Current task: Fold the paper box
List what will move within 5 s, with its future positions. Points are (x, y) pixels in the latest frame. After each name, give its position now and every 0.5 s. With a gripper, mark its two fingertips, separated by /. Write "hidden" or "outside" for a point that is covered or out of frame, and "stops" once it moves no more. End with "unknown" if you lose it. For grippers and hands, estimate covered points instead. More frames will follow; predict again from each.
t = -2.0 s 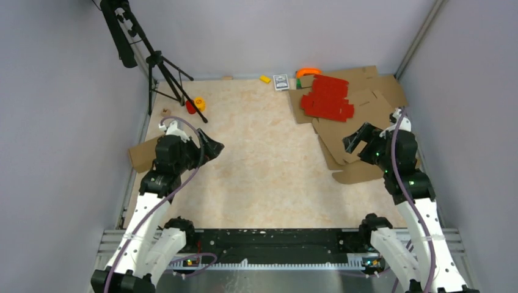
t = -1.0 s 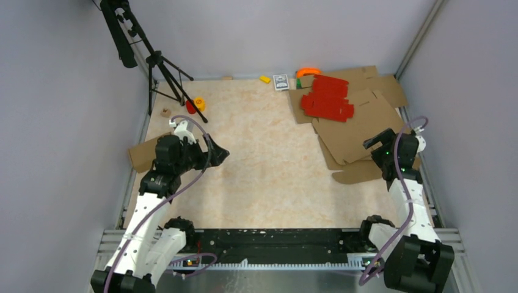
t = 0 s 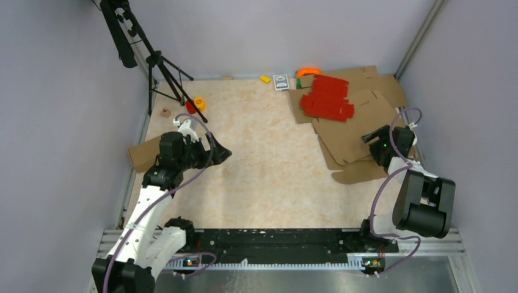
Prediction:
brown cardboard box blank: (358, 125) (358, 125) (356, 121) (355, 117) (353, 113) (369, 119) (379, 143) (383, 157) (383, 157) (382, 157) (368, 155)
red box blank: (327, 99) (327, 99) (326, 96) (326, 93) (324, 89) stops
robot's left gripper: (212, 156)/(230, 152) (212, 156)/(230, 152) (212, 156)/(230, 152) (213, 157)/(230, 152) (213, 157)/(231, 152) (213, 157)/(231, 152) (215, 157)/(232, 151) (216, 160)/(232, 154) (240, 166)/(256, 164) (286, 164)/(302, 166) (293, 165)/(308, 167)
robot's right gripper: (363, 138)/(372, 152) (365, 140)/(373, 155) (362, 141)/(368, 154) (360, 133)/(364, 142) (357, 138)/(357, 139) (386, 117)/(386, 117) (360, 101)/(360, 101) (348, 99)/(362, 113) (363, 152)/(380, 170) (367, 162)/(382, 180) (329, 167)/(344, 181)

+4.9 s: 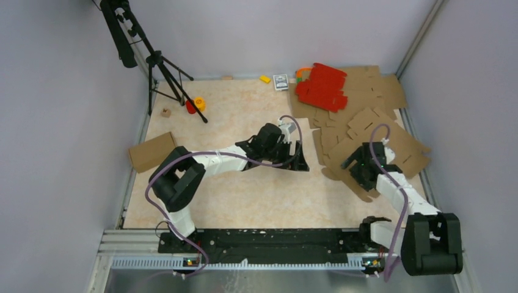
brown cardboard box blank: (375, 153) (348, 161) (347, 162) (342, 163) (338, 166) (338, 168) (338, 168) (338, 168) (338, 168) (338, 168) (325, 160)
red box blank: (322, 88) (322, 91) (322, 91) (329, 92) (334, 93) stops
pile of brown cardboard sheets: (353, 121) (342, 123) (342, 123) (345, 126) (348, 129) stops
robot's left gripper: (293, 166)/(309, 168) (282, 168)/(298, 168) (289, 177)/(290, 177) (295, 177)/(295, 177) (286, 180)/(295, 178) (290, 179)/(300, 176) (293, 179)/(295, 178) (297, 174)/(301, 173) (287, 173)/(296, 171) (297, 175)/(298, 175) (293, 170)/(293, 170)
robot's right gripper: (343, 168)/(358, 182) (303, 171)/(319, 182) (334, 161)/(350, 172) (318, 174)/(333, 183) (311, 177)/(326, 186) (310, 178)/(325, 187) (310, 179)/(324, 189) (310, 177)/(324, 187) (317, 181)/(329, 187) (322, 184)/(327, 187) (321, 170)/(337, 177)

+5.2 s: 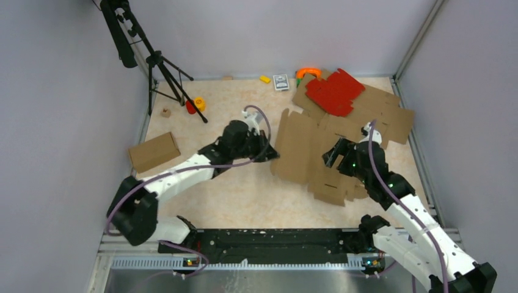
brown cardboard box blank: (320, 156) (275, 170) (275, 180) (278, 181) (276, 181) (275, 181) (276, 181) (278, 181) (278, 182) (277, 179) (274, 166)
robot's left gripper: (279, 155)/(279, 155) (235, 171)/(235, 171) (236, 180)/(236, 180) (241, 180)/(241, 180) (241, 184)/(245, 183) (246, 181)/(246, 181) (251, 180)/(251, 180) (255, 180)/(255, 180) (257, 183)/(258, 183) (257, 186)/(257, 186) (251, 178)/(251, 178)
robot's right gripper: (324, 156)/(342, 162) (308, 159)/(326, 163) (304, 170)/(319, 174) (306, 177)/(315, 179) (308, 179)/(312, 180) (307, 178)/(310, 179) (306, 180)/(309, 181) (306, 181)/(309, 182) (306, 180)/(309, 181) (304, 178)/(310, 179) (298, 169)/(313, 170)

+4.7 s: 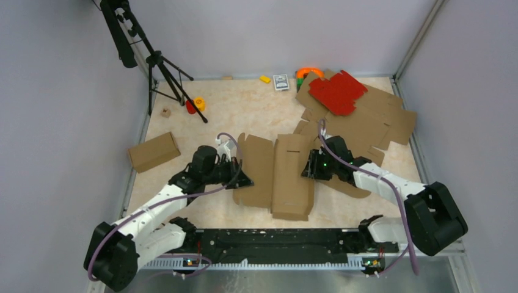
brown cardboard box blank: (276, 176) (272, 157) (270, 157) (269, 158) (269, 159) (266, 159) (267, 160) stops
robot's left gripper: (253, 183)/(253, 183) (247, 172)/(247, 172) (246, 172)/(246, 172) (246, 171)/(246, 171) (247, 172)/(247, 172) stops
robot's right gripper: (302, 175)/(309, 176) (298, 165)/(315, 166) (298, 176)/(312, 177) (283, 194)/(286, 194) (282, 192)/(284, 192) (284, 187)/(288, 187) (277, 195)/(284, 194) (269, 203)/(283, 197) (263, 202)/(278, 192) (273, 194)/(284, 187) (272, 188)/(283, 182)

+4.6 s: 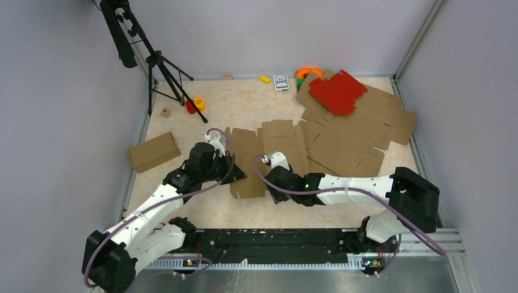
robot's left gripper: (246, 175)/(246, 175) (246, 177)/(246, 177) (248, 178)/(248, 178) (238, 183)/(246, 181) (220, 170)/(234, 169) (250, 178)/(250, 178) (260, 180)/(260, 180) (265, 187)/(265, 187) (269, 186)/(269, 186) (270, 183)/(270, 183) (265, 184)/(265, 184)
robot's right gripper: (274, 192)/(285, 185) (271, 188)/(283, 182) (273, 189)/(282, 184) (270, 188)/(278, 184) (271, 185)/(276, 183) (268, 182)/(268, 182) (267, 183)/(267, 183) (268, 179)/(268, 179) (269, 181)/(269, 181) (305, 171)/(306, 171) (319, 191)/(319, 191)

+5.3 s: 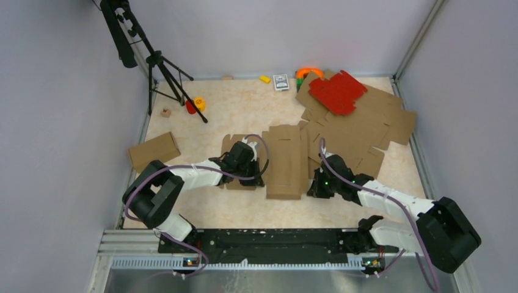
brown cardboard box blank: (266, 161) (265, 161) (265, 161) (265, 160) (265, 160) (265, 161) (260, 163) (254, 168) stops
robot's left gripper: (263, 184)/(263, 184) (262, 184)/(262, 184) (262, 184)/(262, 184) (265, 183)/(265, 183) (266, 177)/(266, 177) (266, 178)/(266, 178) (259, 184)/(259, 184) (251, 189)/(251, 189) stops
robot's right gripper: (308, 193)/(308, 193) (301, 180)/(301, 180) (304, 180)/(304, 180) (303, 179)/(303, 179) (303, 179)/(303, 179) (303, 179)/(303, 179) (297, 187)/(297, 187) (299, 187)/(299, 187) (299, 187)/(299, 187) (295, 203)/(295, 203) (286, 183)/(286, 183)

